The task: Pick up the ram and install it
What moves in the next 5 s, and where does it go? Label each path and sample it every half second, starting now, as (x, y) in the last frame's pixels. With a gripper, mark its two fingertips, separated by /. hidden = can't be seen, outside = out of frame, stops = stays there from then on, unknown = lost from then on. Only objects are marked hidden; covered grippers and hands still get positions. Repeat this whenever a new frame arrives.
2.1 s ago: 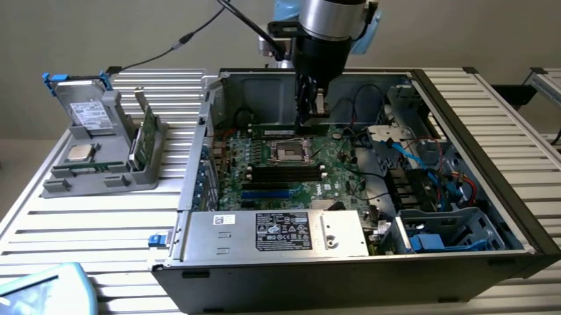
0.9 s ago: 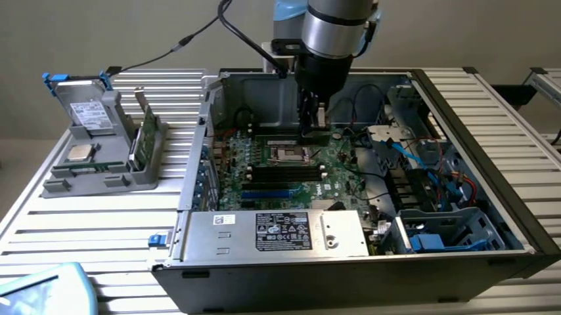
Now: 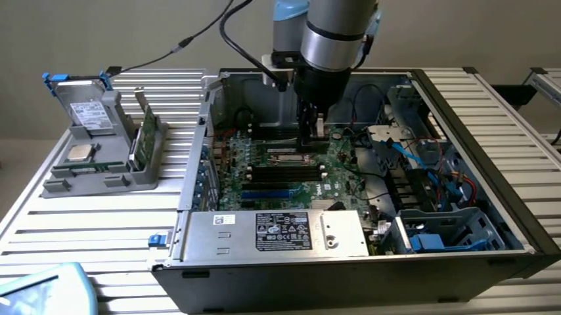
green RAM stick: (292, 150) (291, 153) (289, 157) (289, 160) (288, 163) (288, 165) (287, 166) stops
gripper: (302, 148)/(302, 150) (301, 152)/(302, 154) (299, 155)/(300, 157) (298, 159)/(298, 160) (298, 162)/(298, 164) (297, 164)/(298, 165) stops

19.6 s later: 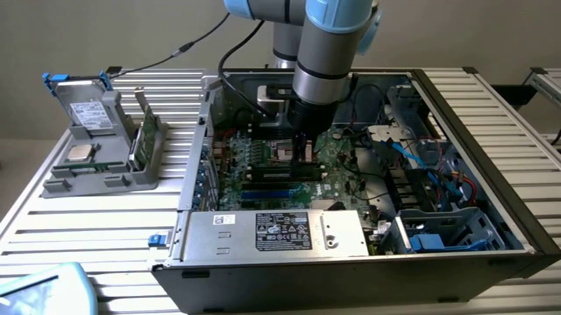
gripper: (295, 169)/(296, 172) (295, 164)/(296, 177) (295, 162)/(297, 178) stops

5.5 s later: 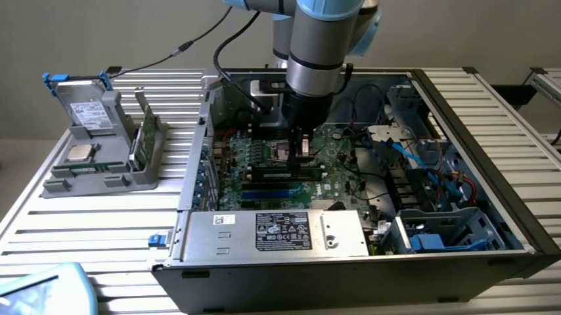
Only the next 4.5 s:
gripper: (292, 165)/(293, 168) (294, 166)/(294, 167) (303, 166)/(304, 166) stops

